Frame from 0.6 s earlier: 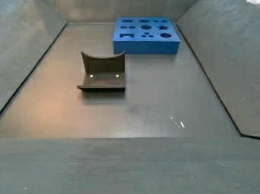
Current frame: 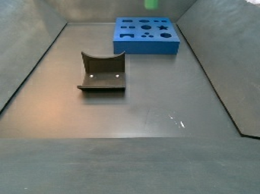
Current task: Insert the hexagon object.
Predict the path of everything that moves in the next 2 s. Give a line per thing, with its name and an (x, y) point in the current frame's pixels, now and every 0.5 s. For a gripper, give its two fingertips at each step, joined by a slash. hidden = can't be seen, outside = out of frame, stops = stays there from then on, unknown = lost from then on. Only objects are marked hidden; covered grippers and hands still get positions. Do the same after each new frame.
green hexagonal peg: (152, 1) (165, 15) (165, 21) (165, 28) (165, 31)
robot gripper: outside (159, 11)/(173, 12) (159, 17)/(173, 19) (159, 23)/(173, 25) (159, 27)/(173, 29)

